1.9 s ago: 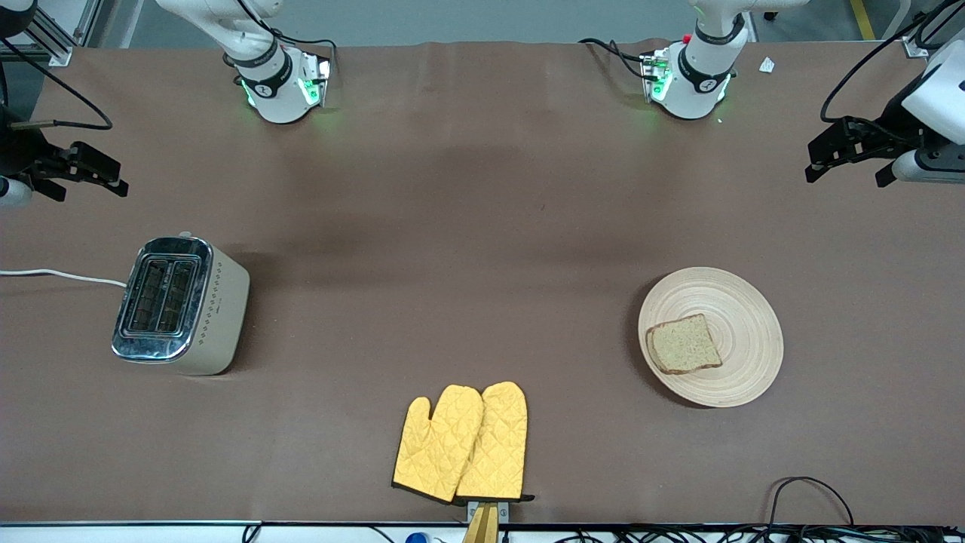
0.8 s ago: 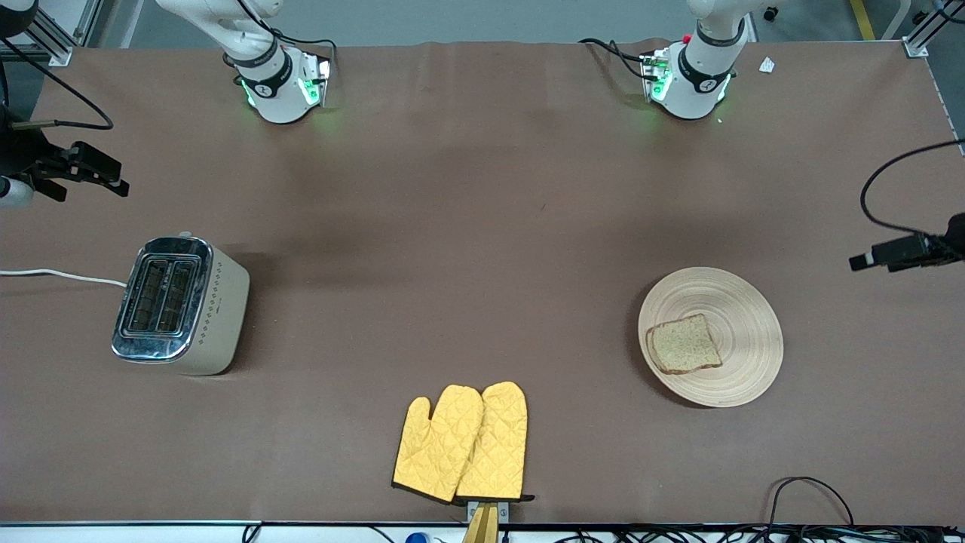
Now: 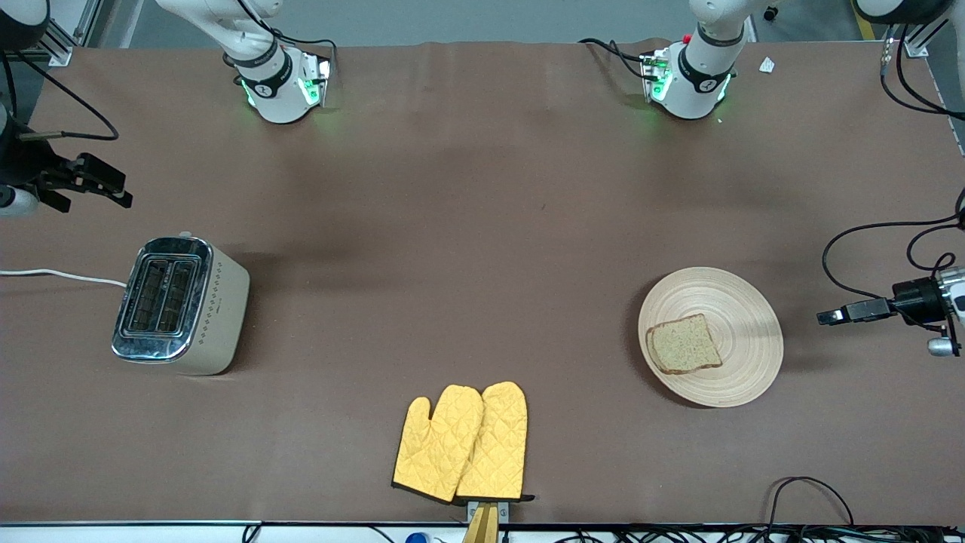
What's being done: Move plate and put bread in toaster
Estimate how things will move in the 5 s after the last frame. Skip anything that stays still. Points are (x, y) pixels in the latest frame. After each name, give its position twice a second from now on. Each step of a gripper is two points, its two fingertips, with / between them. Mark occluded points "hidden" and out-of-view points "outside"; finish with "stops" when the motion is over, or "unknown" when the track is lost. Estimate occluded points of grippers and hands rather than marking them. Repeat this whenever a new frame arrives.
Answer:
round wooden plate: (710, 336) (710, 336) (710, 336) (710, 336) (710, 336) (691, 346) (642, 346) (575, 330) (509, 309) (477, 295) (465, 291)
slice of bread: (683, 344) (683, 344) (683, 344) (683, 344) (683, 344) (662, 351) (611, 350) (541, 334) (477, 313) (449, 298) (439, 294)
robot's left gripper: (820, 320)/(829, 321) (796, 327)/(801, 329) (778, 326)/(782, 329) (770, 327)/(772, 328) (762, 327)/(763, 328) (753, 337)/(753, 338) (704, 343)/(704, 344) (637, 331)/(638, 332) (568, 314)/(569, 315) (529, 297)/(531, 298) (509, 292)/(511, 293)
robot's right gripper: (72, 207)/(129, 202) (77, 210)/(133, 206) (77, 210)/(133, 206) (77, 210)/(133, 206) (78, 209)/(134, 205) (76, 209)/(132, 205) (76, 209)/(132, 205) (95, 210)/(150, 205) (151, 232)/(203, 228) (229, 277)/(273, 276) (266, 301)/(306, 302)

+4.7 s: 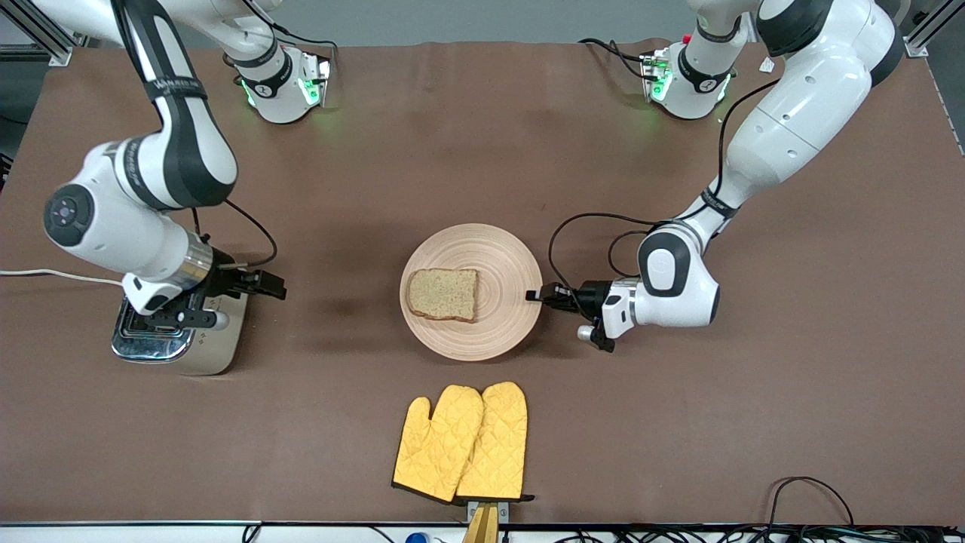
slice of bread: (443, 294) (436, 294) (430, 294) (430, 294) (430, 294) (430, 294) (427, 296) (419, 301) (400, 305) (308, 306) (205, 285)
robot's left gripper: (526, 295)/(528, 296) (508, 290)/(510, 292) (516, 301)/(527, 307) (569, 348)/(588, 350) (620, 367)/(649, 365) (670, 348)/(716, 348) (731, 308)/(791, 309) (772, 251)/(839, 247) (809, 186)/(879, 180) (823, 173)/(892, 166) (816, 168)/(883, 163)
robot's right gripper: (240, 292)/(282, 293) (287, 302)/(327, 304) (336, 288)/(375, 293) (373, 281)/(403, 285) (388, 281)/(413, 285) (391, 285)/(413, 288) (395, 288)/(411, 290) (403, 290)/(404, 290) (370, 295)/(371, 295) (281, 289)/(282, 289) (168, 264)/(170, 265)

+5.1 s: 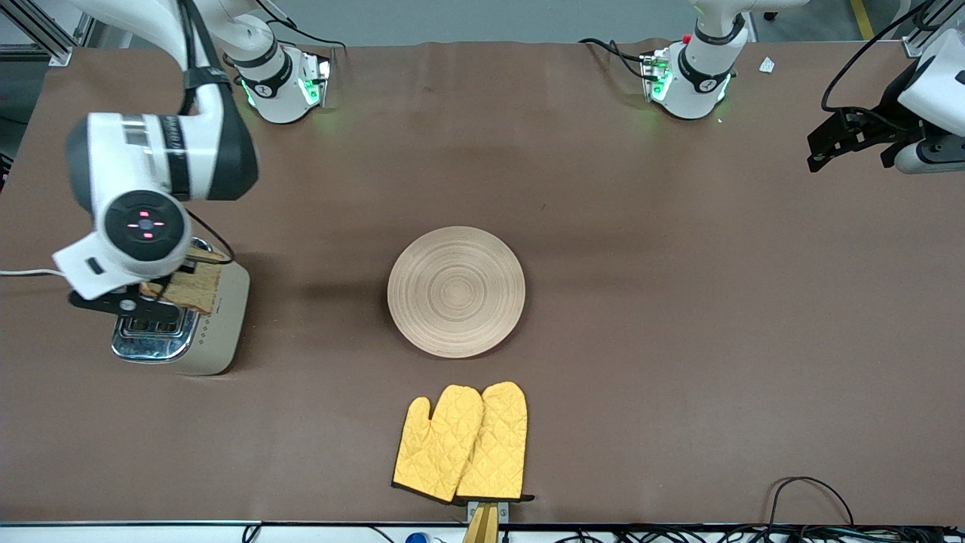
slice of bread: (182, 281) (150, 282) (145, 287) (148, 292) (150, 294) hidden hidden (146, 293) (144, 282) stops
robot's right gripper: (146, 258)/(148, 259) (98, 248)/(100, 248) (111, 263)/(113, 264) (107, 275)/(109, 275) (114, 277)/(116, 278) (124, 277)/(126, 278) (140, 274)/(142, 274) (144, 269)/(146, 269) (140, 262)/(142, 263) (136, 261)/(138, 261) (130, 263)/(132, 263)

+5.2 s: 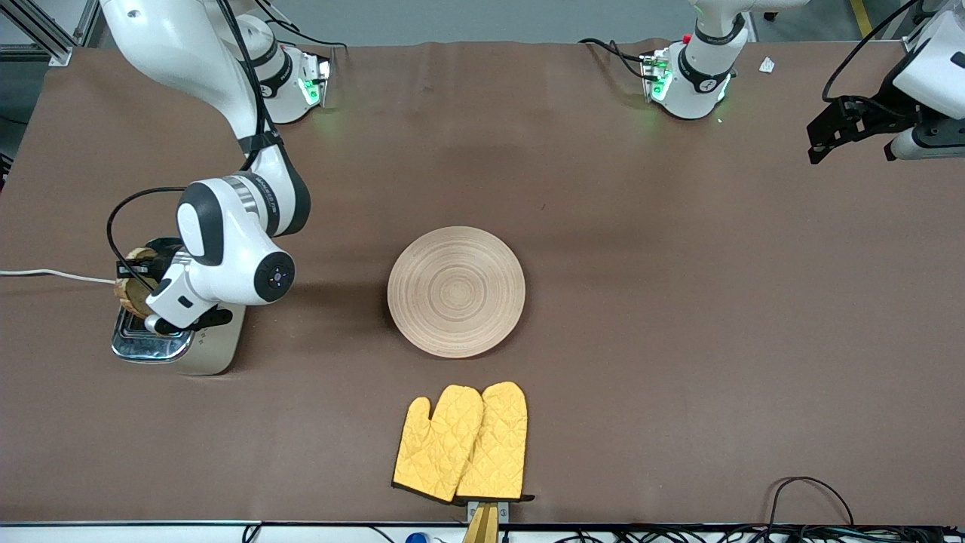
slice of bread: (140, 284) (140, 276) (145, 285) (151, 299) (158, 298) stops
robot's right gripper: (130, 263)/(132, 263) (125, 260)/(127, 259) (131, 275)/(132, 275) (132, 295)/(134, 295) (134, 298)/(136, 298) (161, 301)/(173, 300) (145, 312)/(201, 316) (86, 291)/(150, 302) (51, 236)/(113, 248) (18, 212)/(75, 216) (29, 215)/(89, 218)

